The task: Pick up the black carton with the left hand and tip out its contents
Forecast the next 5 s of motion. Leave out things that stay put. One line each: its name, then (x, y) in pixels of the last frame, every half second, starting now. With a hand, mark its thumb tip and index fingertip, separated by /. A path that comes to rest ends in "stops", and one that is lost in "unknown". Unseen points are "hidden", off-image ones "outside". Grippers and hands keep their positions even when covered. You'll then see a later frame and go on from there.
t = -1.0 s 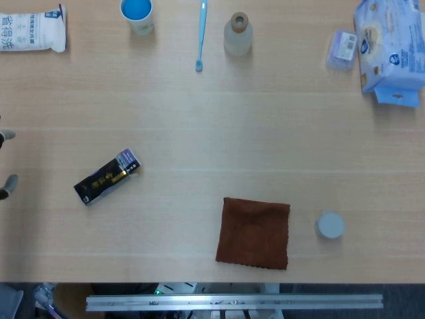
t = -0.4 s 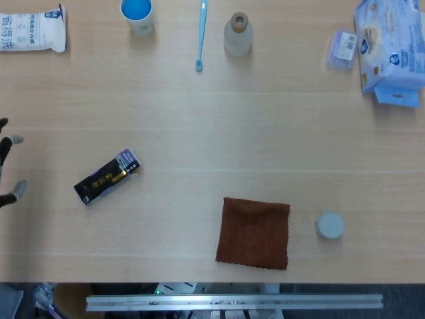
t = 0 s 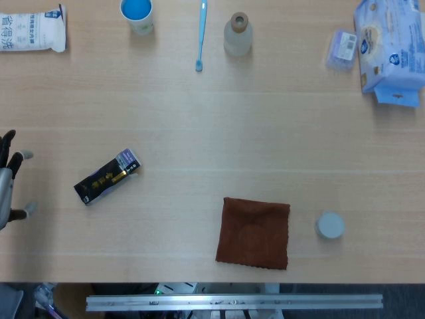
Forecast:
five-fingered robot hand: (34, 205)/(31, 155) (56, 211)/(56, 157) (86, 211)/(90, 160) (92, 208)/(100, 164) (95, 205)/(102, 160) (89, 200)/(93, 153) (79, 194)/(81, 149) (81, 195)/(83, 160) (81, 195)/(82, 169) (81, 193)/(82, 168) (75, 187)/(78, 161)

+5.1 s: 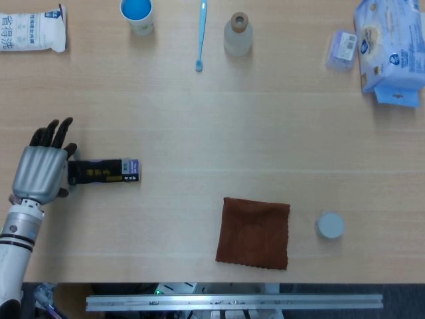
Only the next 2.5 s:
black carton: (104, 171) (80, 148) (75, 133) (65, 132) (56, 156) (54, 161)
small black bottle with red cap: hidden hidden (104, 129) (123, 129) stops
five-fingered robot hand: (74, 186)/(78, 159) (62, 165)/(69, 139) (59, 150)/(68, 125) (48, 149)/(56, 120) (39, 171)/(39, 124) (25, 152)/(20, 125)

